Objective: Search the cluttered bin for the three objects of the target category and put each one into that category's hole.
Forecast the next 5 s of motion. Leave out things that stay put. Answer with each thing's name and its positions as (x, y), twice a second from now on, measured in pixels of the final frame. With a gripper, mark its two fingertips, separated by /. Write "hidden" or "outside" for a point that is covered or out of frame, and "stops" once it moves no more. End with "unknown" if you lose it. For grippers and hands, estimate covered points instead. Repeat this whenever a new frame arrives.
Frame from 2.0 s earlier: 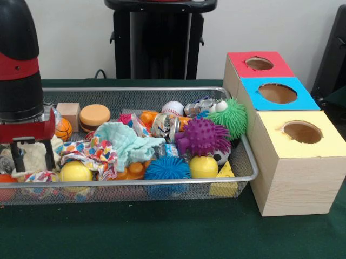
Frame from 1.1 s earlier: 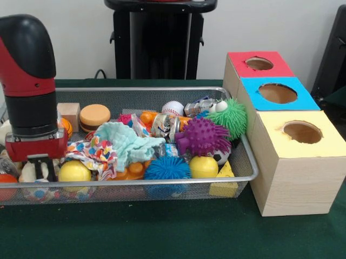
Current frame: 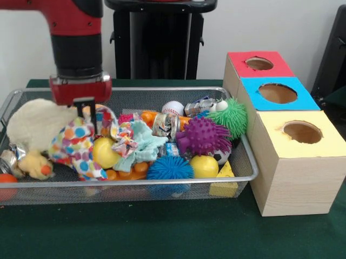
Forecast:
yellow plush duck: (36, 165) (38, 183) stops
cream cloth: (42, 125) (75, 115) (90, 110) (100, 108) stops
polka-dot cloth: (88, 144) (115, 121) (130, 108) (138, 103) stops
yellow tennis ball: (107, 153) (116, 139) (103, 151) (78, 177) (72, 182) stops
crushed black and red can: hidden (96, 146) (94, 146) (89, 147) stops
gripper: (83, 141)/(83, 141) (129, 113)/(129, 113) (145, 107)/(145, 107) (162, 102)/(155, 103) (179, 98)/(163, 101) (168, 85)/(150, 87) (143, 62)/(125, 63) (108, 74)/(88, 74) (90, 97)/(69, 96) (95, 131)/(72, 130) (76, 165)/(51, 163)

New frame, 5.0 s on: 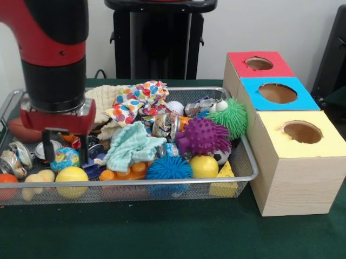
yellow tennis ball: (72, 182) (72, 182) (72, 182) (72, 182) (72, 182) (72, 182) (76, 182) (89, 181) (97, 173) (72, 180) (67, 183)
globe ball: (65, 161) (65, 161) (65, 161) (65, 161) (66, 162) (67, 162) (69, 162) (81, 158) (92, 144) (69, 157) (64, 160)
crushed silver can: (15, 160) (15, 160) (15, 160) (15, 160) (18, 161) (23, 162) (24, 163) (19, 164) stops
flattened can with silver end: (48, 153) (48, 153) (48, 153) (48, 153) (49, 153) (50, 152) (50, 154) (51, 156) (54, 158) (44, 154) (42, 153)
crushed black and red can: (88, 147) (88, 147) (88, 147) (88, 147) (88, 147) (89, 147) (90, 146) (93, 142) (94, 141) (88, 143) (86, 144)
dark blue toy block: (95, 167) (95, 167) (95, 167) (95, 167) (95, 167) (95, 167) (97, 166) (106, 159) (110, 156) (96, 163) (94, 165)
gripper: (76, 165)/(51, 163) (49, 179)/(25, 177) (14, 160)/outside (9, 147)/outside (32, 145)/(12, 143) (50, 155)/(31, 153) (50, 157)/(31, 155) (54, 161)/(34, 160) (68, 145)/(45, 144) (65, 157)/(42, 156) (67, 179)/(45, 178)

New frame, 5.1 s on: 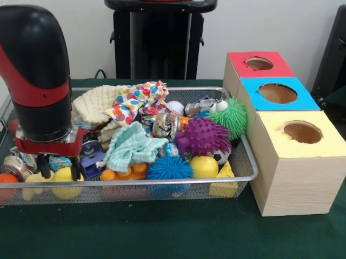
yellow plush duck: (37, 183) (34, 183) (30, 183) (30, 183) (31, 183) (37, 181) (52, 175) stops
yellow tennis ball: (67, 183) (61, 183) (66, 182) (81, 182) stops
globe ball: (64, 160) (64, 160) (64, 160) (64, 161) (64, 161) (65, 158) (69, 153) (69, 152) (69, 150) (74, 135) (61, 152)
crushed silver can: (19, 164) (17, 164) (13, 163) (11, 162) (12, 162) (15, 161) (19, 157) stops
flattened can with silver end: (42, 153) (42, 152) (42, 150) (42, 149) (43, 149) (43, 148) (42, 148) (42, 148) (43, 147) stops
crushed black and red can: (86, 144) (86, 144) (86, 144) (86, 144) (86, 144) (88, 143) (90, 140) (90, 140) (92, 139) (96, 137) (89, 141)
gripper: (69, 181)/(47, 180) (55, 180)/(33, 179) (28, 173)/(7, 170) (23, 179)/(3, 177) (25, 181)/(5, 179) (34, 179)/(13, 177) (68, 176)/(49, 175) (65, 176)/(60, 175) (63, 175)/(60, 175) (68, 153)/(68, 153) (68, 128)/(68, 128)

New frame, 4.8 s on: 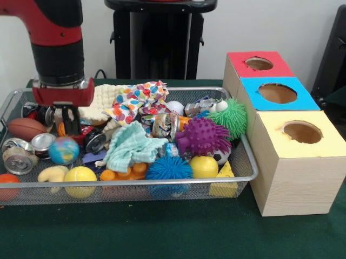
yellow plush duck: (53, 177) (53, 178) (53, 179) (53, 179) (52, 179) (49, 182) (49, 183) (56, 183) (62, 182) (66, 174) (68, 151)
yellow tennis ball: (80, 182) (80, 182) (80, 182) (80, 182) (80, 182) (78, 182) (80, 182) (84, 179) (89, 178) (85, 178) (64, 181)
globe ball: (64, 151) (58, 154) (57, 155) (56, 155) (57, 156) (57, 156) (58, 155) hidden hidden hidden (61, 154)
crushed black and red can: (91, 139) (86, 142) (84, 143) (84, 143) (84, 143) (84, 143) (84, 143) (86, 143) (89, 142) stops
gripper: (71, 136)/(71, 136) (68, 129)/(68, 129) (69, 143)/(69, 143) (67, 160)/(67, 160) (58, 172)/(47, 171) (52, 176)/(30, 175) (55, 190)/(34, 189) (61, 194)/(50, 193) (65, 193)/(65, 193) (65, 189)/(64, 189) (64, 165)/(64, 165)

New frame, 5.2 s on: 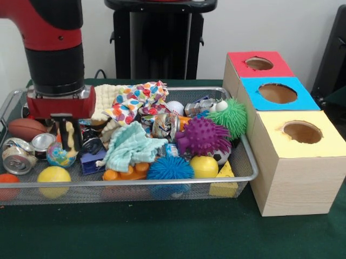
yellow plush duck: (70, 140) (102, 112) (140, 96) (151, 78) (164, 60) (185, 47) (200, 43) (207, 44) (210, 43) (214, 39) (217, 39)
polka-dot cloth: (138, 102) (138, 102) (139, 101) (145, 100) stops
yellow tennis ball: (54, 182) (38, 183) stops
gripper: (69, 153)/(69, 153) (100, 126)/(100, 126) (140, 106)/(139, 106) (153, 89)/(152, 89) (165, 70)/(165, 70) (186, 56)/(186, 56) (200, 51)/(200, 51) (207, 54)/(207, 54) (207, 57)/(207, 57) (212, 49)/(212, 49) (216, 49)/(216, 49)

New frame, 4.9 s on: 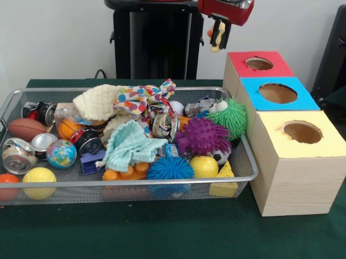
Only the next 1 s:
yellow plush duck: (217, 37) (222, 48) (235, 64)
gripper: (216, 47)/(215, 47) (220, 58)/(219, 58) (231, 74)/(230, 74)

